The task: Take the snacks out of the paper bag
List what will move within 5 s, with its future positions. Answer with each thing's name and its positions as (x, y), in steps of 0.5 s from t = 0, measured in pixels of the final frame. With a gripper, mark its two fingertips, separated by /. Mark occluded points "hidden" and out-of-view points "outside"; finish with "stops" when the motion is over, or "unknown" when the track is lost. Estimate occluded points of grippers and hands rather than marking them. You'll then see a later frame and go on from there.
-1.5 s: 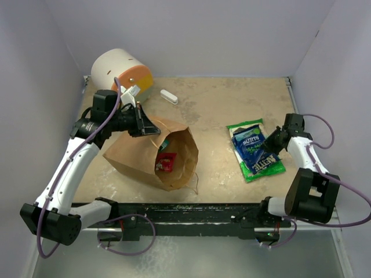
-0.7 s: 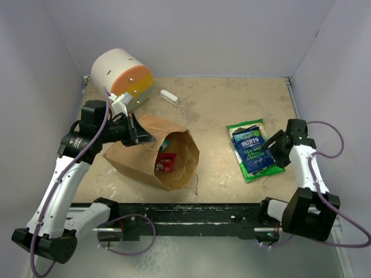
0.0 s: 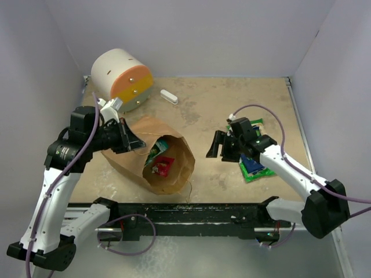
brown paper bag: (152, 155) (149, 157) (146, 160) (145, 158) (144, 155) (141, 152) (139, 151) (140, 151) stops
teal snack packet: (159, 147) (159, 150) (159, 152) hidden hidden hidden (148, 143) (149, 143) (150, 142) hidden hidden
small red snack packet: (163, 166) (160, 170) (158, 173) hidden hidden hidden (153, 160) hidden hidden (151, 167) hidden
robot's left gripper: (145, 144)/(145, 144) (145, 144)/(145, 144) (150, 139)/(150, 139) (154, 132)/(154, 132) (153, 131)/(153, 131) (154, 134)/(154, 134) (152, 132)/(152, 132) (153, 132)/(153, 132) (151, 138)/(151, 138) stops
robot's right gripper: (207, 156)/(221, 159) (183, 165)/(195, 165) (155, 165)/(165, 164) (143, 155)/(149, 156) (141, 146)/(148, 149) (137, 141)/(146, 144) (149, 154)/(162, 152) (150, 166)/(157, 158) (133, 145)/(145, 139) (133, 138)/(148, 136) (131, 134)/(134, 134)

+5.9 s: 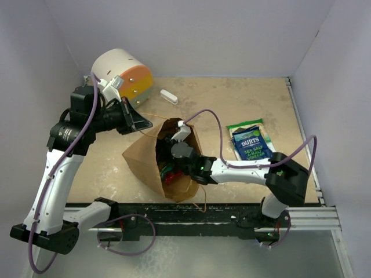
brown paper bag: (163, 160) (162, 156) (161, 150) (161, 147) (153, 139) (157, 142) (163, 148) (165, 152) (165, 152) (167, 156) (169, 161)
blue sweet chilli crisp packet: hidden (163, 159) (182, 146) (208, 121) (232, 105) (247, 132) (253, 147) (256, 150) stops
green and yellow sweets packet: (163, 170) hidden (159, 160) (159, 159) (161, 153) (158, 154) (157, 155) (158, 155) (158, 155) (159, 155) hidden
teal snack packet: (167, 169) (169, 163) (171, 157) (173, 152) (170, 149) (169, 149) (170, 151) (171, 152) (171, 152) (172, 152) hidden
small red snack packet: (173, 176) (175, 171) (172, 169) (170, 167) (166, 159) (167, 161) (170, 166) (172, 168) (172, 168) (174, 169) (177, 171)
robot's left gripper: (152, 124)/(152, 124) (151, 115)/(151, 115) (143, 111)/(143, 111) (138, 110)/(138, 110) (128, 112)/(128, 112) (129, 109)/(129, 109) (142, 115)/(142, 115) (144, 121)/(144, 121) (140, 119)/(140, 119) (150, 124)/(150, 124) (176, 148)/(176, 148)
robot's right gripper: (151, 146)/(151, 146) (161, 148)/(161, 148) (181, 132)/(181, 132) (206, 97)/(206, 97) (233, 80)/(233, 80) (245, 110)/(245, 110) (251, 138)/(251, 138) (250, 136)/(250, 136) (252, 134)/(252, 134) (257, 127)/(272, 119) (214, 130)/(230, 131)

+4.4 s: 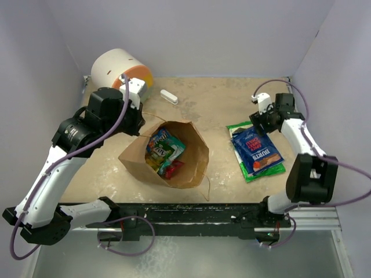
brown paper bag: (166, 155) (169, 160) (172, 165) (175, 163) (174, 159) (172, 156) (171, 156) (170, 155) (168, 153) (163, 151) (159, 148)
green and yellow sweets packet: (159, 155) hidden hidden hidden hidden hidden hidden hidden hidden (166, 145) (177, 137)
teal snack packet: (172, 152) hidden hidden hidden hidden hidden hidden hidden hidden hidden (162, 145)
blue M&M's packet: (157, 140) hidden hidden hidden hidden hidden hidden hidden hidden hidden (148, 139)
small red snack packet: (173, 169) (177, 171) (181, 173) hidden hidden hidden (182, 172) (182, 171) (182, 167) (181, 159) (178, 155)
robot's left gripper: (145, 121)/(145, 121) (175, 147)/(175, 147) (188, 141)/(188, 141) (207, 138)/(207, 138) (192, 139)/(192, 139) (180, 147)/(180, 147) (176, 145)/(176, 145) (173, 144)/(173, 144) (173, 140)/(173, 140) (158, 133)/(158, 133) (144, 119)/(144, 119)
robot's right gripper: (256, 131)/(268, 124) (216, 124)/(233, 124) (220, 152)/(233, 152) (219, 166)/(225, 166) (195, 166)/(199, 167) (177, 163)/(183, 165) (171, 155)/(180, 158) (174, 156)/(184, 159) (163, 152)/(170, 153) (162, 145)/(162, 145) (178, 120)/(178, 120)

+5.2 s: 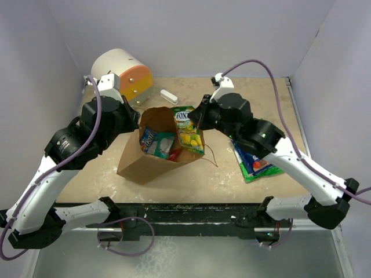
brown paper bag: (158, 146) (155, 147) (157, 148) (158, 149) (158, 149) (156, 151) (148, 151) (152, 148) (161, 148) (162, 150) (160, 151)
green and yellow sweets packet: (188, 130) (229, 96) hidden hidden (249, 134) (250, 140) stops
teal snack packet: (162, 145) (157, 147) (158, 147) (159, 147) (159, 147) (157, 150) (154, 153) (156, 149) (163, 145) (166, 147) (164, 149)
small red snack packet: (174, 155) (171, 156) (172, 158) (173, 158) (172, 158) (171, 160) (163, 166) (158, 160) (161, 156) (167, 158) hidden
robot's left gripper: (139, 113)/(139, 113) (130, 113)/(130, 113) (132, 110)/(132, 110) (137, 110)/(137, 110) (136, 110)/(136, 110) (134, 111)/(134, 111) (131, 96)/(131, 96) (152, 86)/(152, 86) (173, 137)/(173, 137) (173, 124)/(173, 124) (172, 123)/(172, 123)
robot's right gripper: (189, 113)/(189, 113) (236, 82)/(236, 82) (269, 116)/(269, 116) (266, 125)/(266, 125) (244, 130)/(244, 130) (229, 138)/(240, 129) (217, 125)/(233, 120) (210, 134)/(224, 129) (209, 166)/(213, 149) (185, 181)/(182, 168) (170, 170)/(167, 161)

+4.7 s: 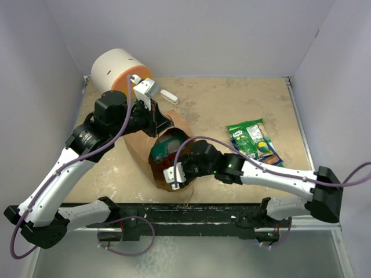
brown paper bag: (160, 151) (161, 151) (162, 150) (160, 148) (158, 146) (155, 145) (156, 146) (161, 150) (161, 145) (160, 140) (159, 144)
teal snack packet: (166, 148) (163, 149) (163, 148) hidden hidden hidden (158, 153) (174, 151) (203, 129) (238, 123) (257, 135)
small red snack packet: (168, 160) hidden hidden (168, 164) (166, 162) (165, 160) hidden hidden (159, 152) stops
robot's left gripper: (174, 122)/(174, 122) (171, 122)/(171, 122) (172, 122)/(172, 122) (176, 124)/(176, 124) (177, 126)/(177, 126) (166, 121)/(166, 121) (163, 117)/(163, 117) (162, 116)/(162, 116) (154, 109)/(154, 109) (146, 104)/(146, 104) (148, 103)/(148, 103)
robot's right gripper: (173, 176)/(170, 165) (170, 170)/(166, 160) (174, 157)/(172, 147) (169, 150)/(167, 138) (164, 144)/(163, 140) (163, 141)/(163, 141) (166, 149)/(166, 149) (185, 148)/(185, 148) (224, 122)/(224, 122) (241, 117)/(241, 117) (258, 132)/(258, 132)

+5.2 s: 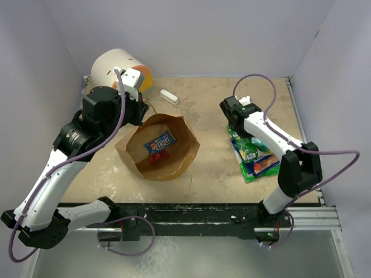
brown paper bag: (158, 148) (159, 151) (160, 152) (161, 156) (162, 162) (162, 163) (161, 163) (162, 162) (162, 161) (162, 154) (171, 169)
blue M&M's packet: (159, 142) (159, 143) (159, 143) (161, 144) hidden hidden hidden hidden hidden hidden (166, 171)
robot's left gripper: (149, 105)/(149, 105) (150, 106)/(150, 106) (151, 108)/(151, 108) (157, 113)/(157, 113) (172, 135)/(172, 135) (173, 135)/(173, 135) (173, 135)/(173, 135) (176, 133)/(176, 133) (178, 134)/(178, 134) (174, 130)/(174, 130) (165, 118)/(165, 118)
robot's right gripper: (257, 135)/(257, 135) (253, 140)/(253, 140) (239, 144)/(255, 141) (233, 131)/(252, 124) (193, 173)/(192, 158) (174, 181)/(171, 170) (165, 179)/(162, 168) (159, 171)/(156, 159) (154, 163)/(152, 153) (152, 153)/(152, 153) (159, 155)/(159, 155)

